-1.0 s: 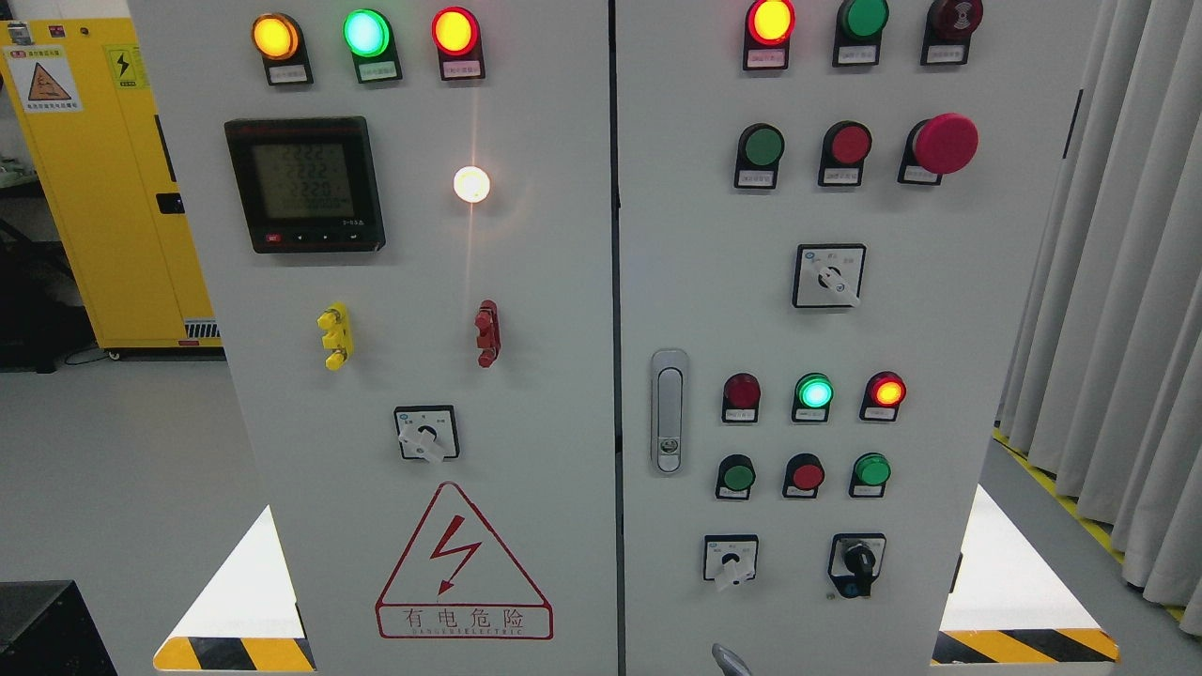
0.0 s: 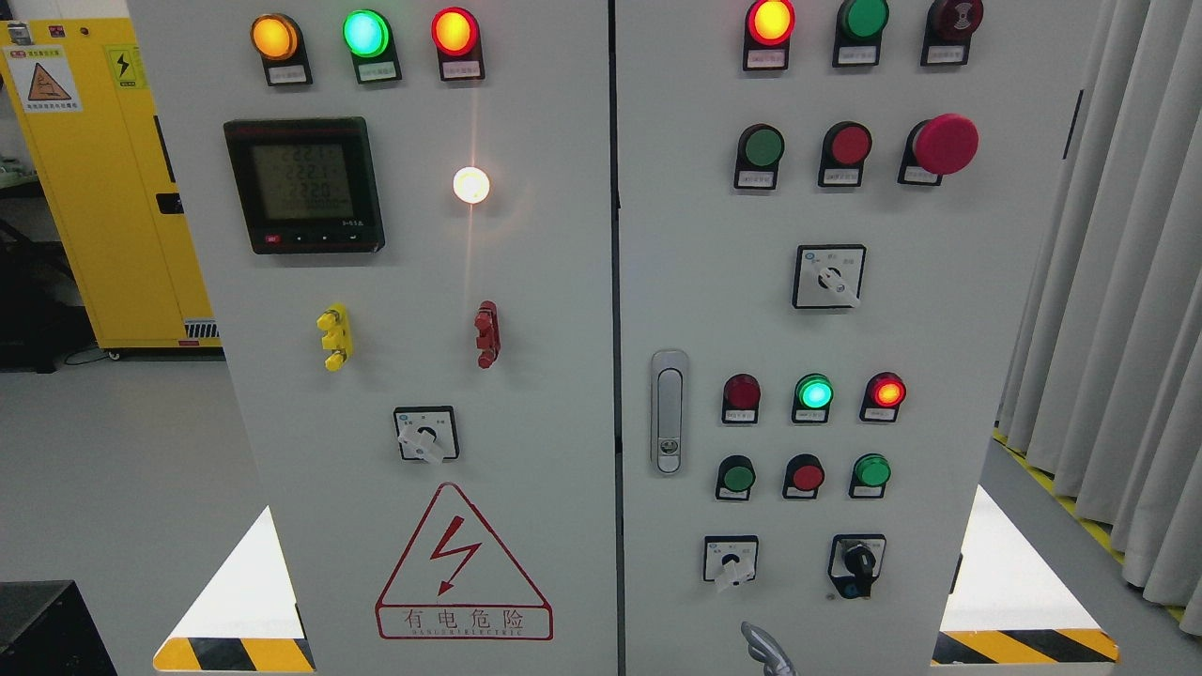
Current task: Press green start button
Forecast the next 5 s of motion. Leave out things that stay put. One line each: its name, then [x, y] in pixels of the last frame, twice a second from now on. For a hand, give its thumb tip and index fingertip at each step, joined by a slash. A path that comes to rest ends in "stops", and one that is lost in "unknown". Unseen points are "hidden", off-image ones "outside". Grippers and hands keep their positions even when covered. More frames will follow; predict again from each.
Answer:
robot hand: [734, 674]/[742, 625] [727, 674]/[740, 600] [718, 662]/[724, 546] [714, 608]/[721, 493] [710, 599]/[727, 486] [706, 594]/[727, 486] [707, 590]/[728, 485] [708, 587]/[728, 483] stops

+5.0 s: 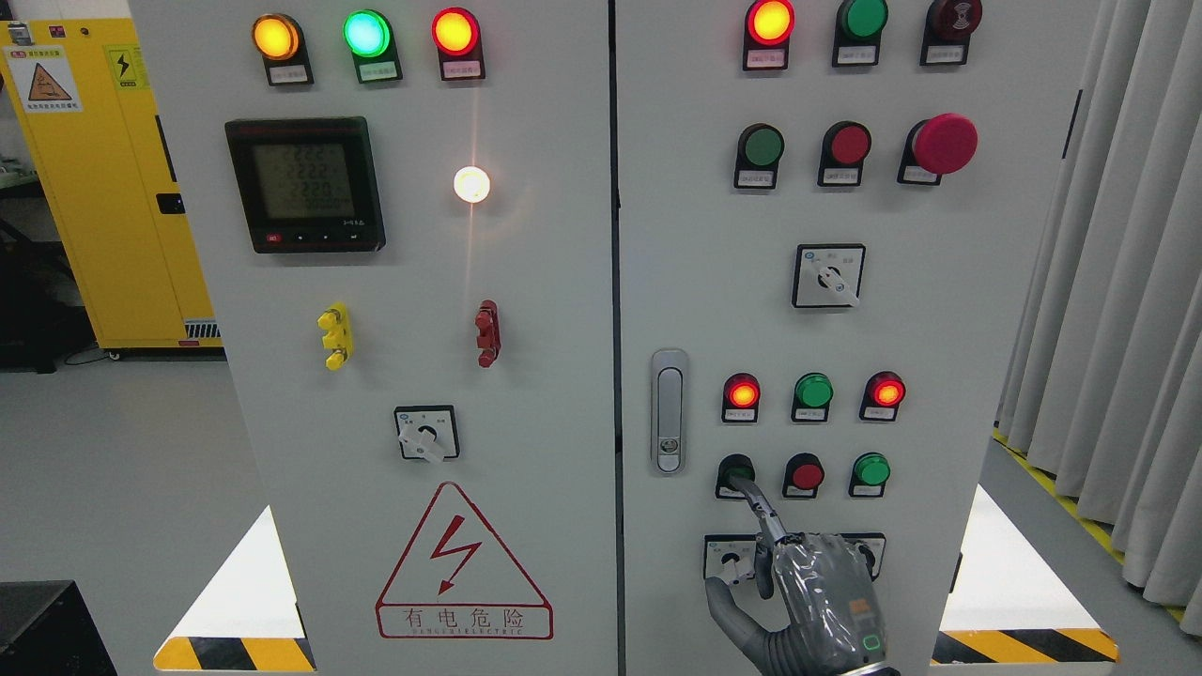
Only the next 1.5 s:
robot hand: [712, 578]/[731, 481] [716, 582]/[738, 481] [721, 586]/[751, 482] [713, 615]/[754, 503]

